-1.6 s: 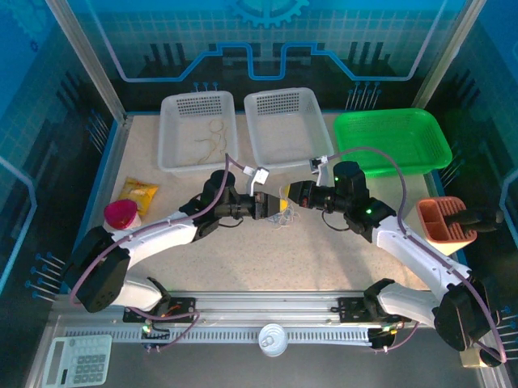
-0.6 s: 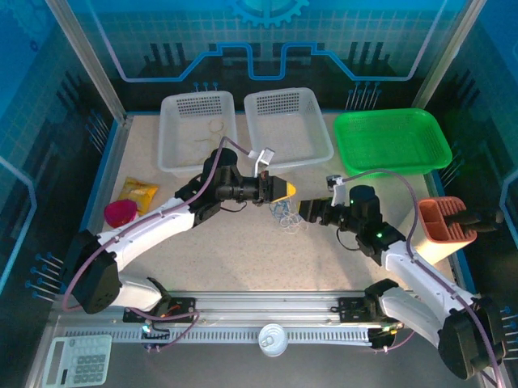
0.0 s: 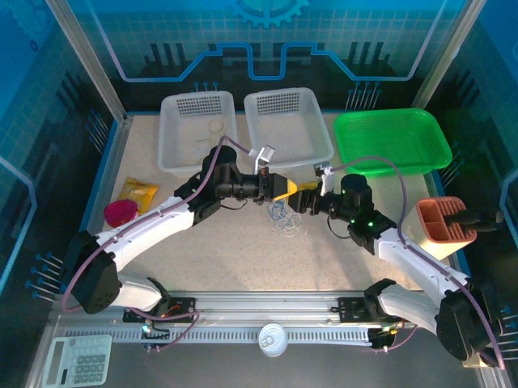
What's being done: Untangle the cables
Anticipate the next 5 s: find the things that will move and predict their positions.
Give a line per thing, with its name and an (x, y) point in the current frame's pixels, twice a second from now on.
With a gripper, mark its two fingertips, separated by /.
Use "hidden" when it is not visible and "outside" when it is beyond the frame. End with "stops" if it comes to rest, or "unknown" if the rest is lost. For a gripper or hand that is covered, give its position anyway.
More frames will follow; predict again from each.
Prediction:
white cable: (289, 216) (291, 217) (293, 215) (292, 210) (292, 205) (296, 209) (295, 200) (293, 193) (288, 197) stops
white cable: (287, 220) (289, 221) (291, 220) (291, 215) (291, 210) (295, 216) (294, 205) (291, 200) (285, 206) stops
blue cable: (279, 212) (280, 215) (282, 214) (284, 208) (287, 202) (291, 209) (290, 194) (287, 188) (281, 196) (278, 195) (277, 200)
robot's left gripper: (296, 189)/(296, 189) (296, 189)/(296, 189) (297, 186)/(297, 185) (297, 185)/(297, 185) (298, 184)/(298, 184) (271, 167)/(277, 159) (252, 193)/(263, 186) (253, 195)/(265, 197) (262, 190)/(271, 192) (269, 186)/(274, 187) (273, 191)/(273, 191)
robot's right gripper: (287, 192)/(299, 187) (284, 189)/(296, 184) (291, 198)/(303, 190) (288, 196)/(299, 188) (288, 181)/(289, 181) (297, 178)/(297, 178) (297, 171)/(297, 171) (288, 168)/(288, 168) (284, 164)/(284, 164) stops

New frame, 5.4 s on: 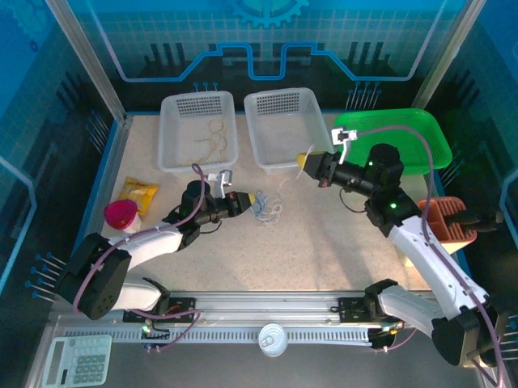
white cable: (282, 191) (293, 184) (311, 151) (335, 122) (355, 118) (354, 140) (355, 154) (352, 157) (342, 156) (328, 155) (327, 155)
white cable: (270, 212) (261, 221) (259, 224) (256, 226) stops
blue cable: (261, 206) (253, 217) (251, 222) (247, 225) (243, 225) stops
green plastic basket: (392, 142) (392, 142) (392, 142) (392, 142) (392, 142) (392, 142) (392, 142) (388, 143) (378, 144) (363, 147) (363, 147)
white plastic basket: (287, 129) (287, 129) (287, 129) (287, 129) (287, 129) (287, 129) (287, 129) (287, 129) (283, 129) (271, 129) (271, 129)
robot's left gripper: (254, 198)/(254, 198) (246, 206)/(246, 206) (245, 211)/(245, 211) (239, 200)/(253, 197) (234, 193)/(253, 190) (232, 183)/(250, 181) (229, 179)/(247, 177) (227, 175)/(244, 174) stops
robot's right gripper: (299, 157)/(299, 157) (320, 140)/(320, 140) (340, 90)/(340, 90) (356, 88)/(356, 88) (365, 101)/(365, 101) (364, 119)/(364, 119) (358, 137)/(358, 137) (353, 154)/(353, 154) (332, 152)/(332, 152) (320, 150)/(320, 150) (332, 127)/(347, 137)

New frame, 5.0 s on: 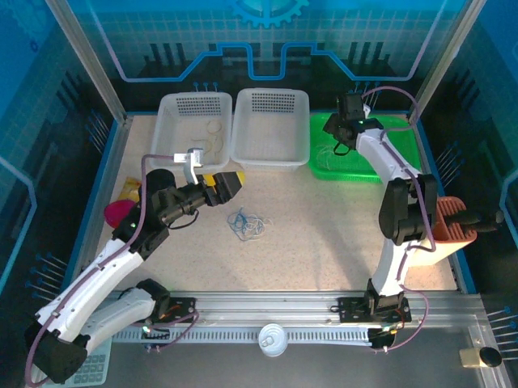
white cable: (253, 227) (253, 227) (253, 227) (253, 227) (253, 227) (253, 227) (253, 227) (251, 225) (260, 213) (258, 202) (258, 200)
blue cable: (243, 225) (243, 225) (243, 225) (243, 225) (243, 225) (243, 225) (243, 225) (243, 224) (255, 217) (255, 214) (257, 211)
robot's left gripper: (226, 175)/(243, 175) (223, 179)/(241, 177) (214, 196)/(235, 190) (214, 199)/(235, 192) (214, 200)/(235, 192) (211, 203)/(232, 194) (210, 203)/(231, 194) (210, 204)/(231, 196) (212, 204)/(233, 196) (224, 200)/(240, 194) (239, 195)/(250, 193)
robot's right gripper: (332, 127)/(347, 137) (319, 128)/(336, 136) (276, 215)/(288, 214) (270, 230)/(279, 228) (266, 224)/(273, 222) (257, 226)/(263, 224) (256, 230)/(260, 228) (256, 227)/(257, 227) (260, 200)/(260, 200) (264, 187)/(264, 187) (262, 186)/(262, 186)

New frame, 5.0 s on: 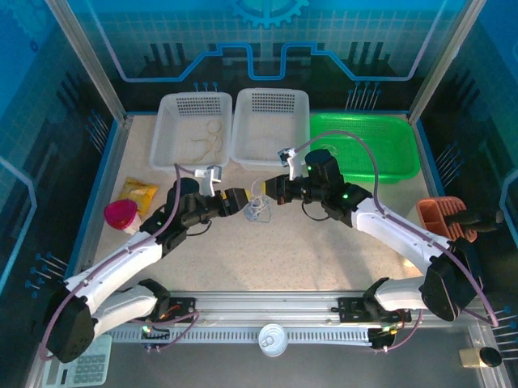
white cable: (258, 200) (261, 202) (267, 206) (273, 210) (276, 211) (276, 209) (275, 208) (273, 208) (271, 207) (262, 203) (260, 200)
blue cable: (257, 211) (260, 210) (263, 214) (267, 218) (268, 221) (267, 221) (265, 218) (264, 216) (263, 214) (256, 212) (260, 210)
robot's left gripper: (239, 195)/(250, 193) (248, 190)/(255, 190) (256, 189)/(256, 189) (257, 178)/(257, 179) (255, 182)/(263, 183) (248, 196)/(262, 201) (257, 194)/(270, 198) (265, 191)/(265, 191) (261, 190)/(261, 190) (252, 186)/(252, 186) (252, 182)/(252, 182)
robot's right gripper: (262, 186)/(262, 186) (262, 187)/(262, 187) (267, 190)/(267, 190) (290, 194)/(290, 194) (287, 198)/(287, 198) (279, 190)/(279, 190) (275, 192)/(275, 192) (283, 188)/(283, 188) (284, 191)/(285, 190) (278, 197)/(290, 193) (279, 208)/(292, 204)

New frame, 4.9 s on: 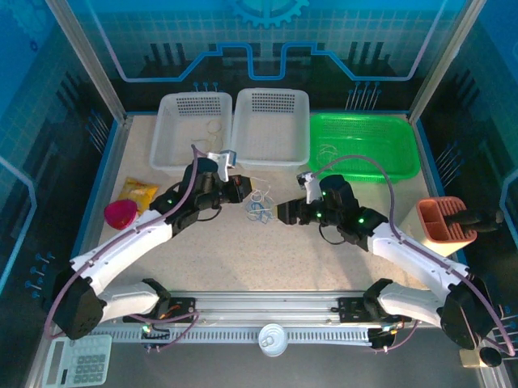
white cable: (259, 200) (266, 196) (267, 196) (267, 197) (263, 194) (262, 190) (263, 185) (261, 177) (256, 177) (253, 186) (253, 182)
blue cable: (259, 211) (265, 207) (265, 205) (264, 209) (274, 210) (280, 211) (280, 211) (278, 211) (267, 214) (251, 216) (249, 215)
robot's left gripper: (252, 183)/(252, 183) (258, 178)/(258, 178) (263, 175)/(263, 175) (264, 177)/(264, 177) (237, 160)/(237, 160) (224, 151)/(224, 151) (230, 141)/(231, 141) (217, 110)/(217, 110) (225, 114)/(225, 114) (234, 121)/(234, 121) (238, 119)/(238, 119)
robot's right gripper: (277, 208)/(290, 204) (280, 206)/(292, 202) (265, 209)/(273, 201) (264, 200)/(264, 199) (282, 202)/(282, 202) (286, 209)/(289, 209) (288, 211)/(288, 211) (290, 214)/(290, 214) (287, 214)/(292, 213) (277, 206)/(292, 202) (246, 212)/(261, 204)

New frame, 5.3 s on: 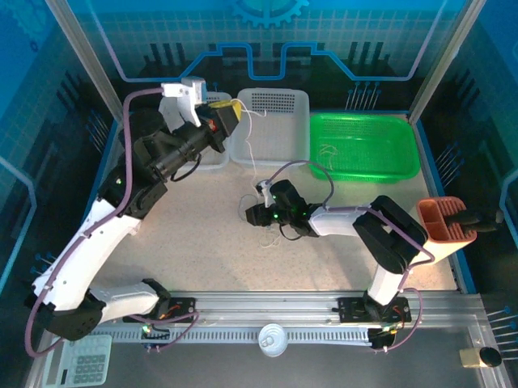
white cable: (254, 175) (257, 165) (256, 162) (256, 163) (253, 169) (257, 168) (261, 166) (257, 149) (256, 140) (250, 138) (239, 132)
blue cable: (253, 213) (261, 212) (258, 213) (260, 217) (255, 219) (257, 213) (261, 212) (264, 211) stops
robot's left gripper: (238, 104)/(239, 104) (236, 73)/(237, 74) (233, 66)/(233, 66) (233, 66)/(234, 66) (246, 89)/(247, 89) (245, 82)/(245, 82) (247, 76)/(247, 76) (244, 45)/(244, 46) (230, 24)/(231, 24) outside outside
robot's right gripper: (247, 214)/(255, 211) (256, 211)/(260, 210) (253, 214)/(266, 212) (254, 219)/(268, 216) (255, 208)/(271, 201) (259, 213)/(273, 207) (260, 219)/(271, 216) (265, 221)/(265, 221) (267, 224)/(267, 224) stops

